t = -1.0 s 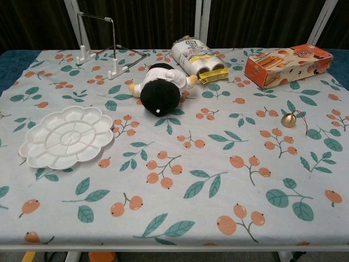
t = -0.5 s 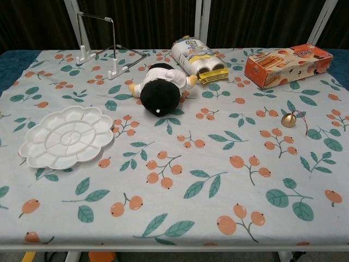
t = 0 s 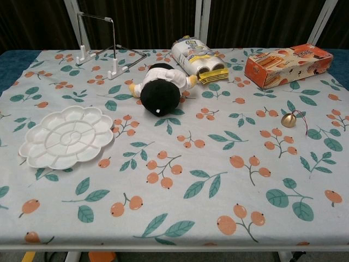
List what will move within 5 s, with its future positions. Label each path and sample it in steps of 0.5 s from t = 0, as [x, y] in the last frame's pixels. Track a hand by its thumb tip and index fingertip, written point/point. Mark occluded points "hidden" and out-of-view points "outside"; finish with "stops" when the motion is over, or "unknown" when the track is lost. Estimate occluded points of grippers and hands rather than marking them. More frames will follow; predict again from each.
robot hand: outside [348, 105]/[307, 61] [320, 114]/[282, 70] [304, 120]/[276, 93] [293, 120]/[273, 103] [292, 117]/[279, 106] [292, 116]/[285, 109] [291, 115]/[285, 110] [291, 115]/[287, 111] stops

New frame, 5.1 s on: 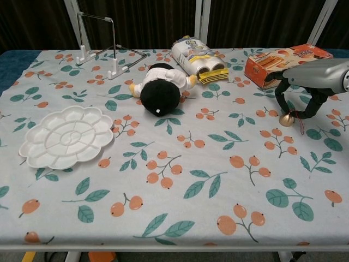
small brass bell with red string: [287, 119] [280, 102] [281, 62] [288, 50] [294, 41] [300, 44] [299, 56] [312, 48] [308, 75] [309, 106] [309, 122]
robot hand: [290, 114]/[287, 113] [285, 95]/[282, 94] [288, 55]/[285, 54] [296, 43]/[292, 41] [302, 35]/[299, 33] [309, 38]/[305, 36] [308, 50]/[305, 48] [321, 42]/[318, 40] [315, 69]/[312, 67] [316, 100]/[313, 98] [315, 117]/[312, 115]

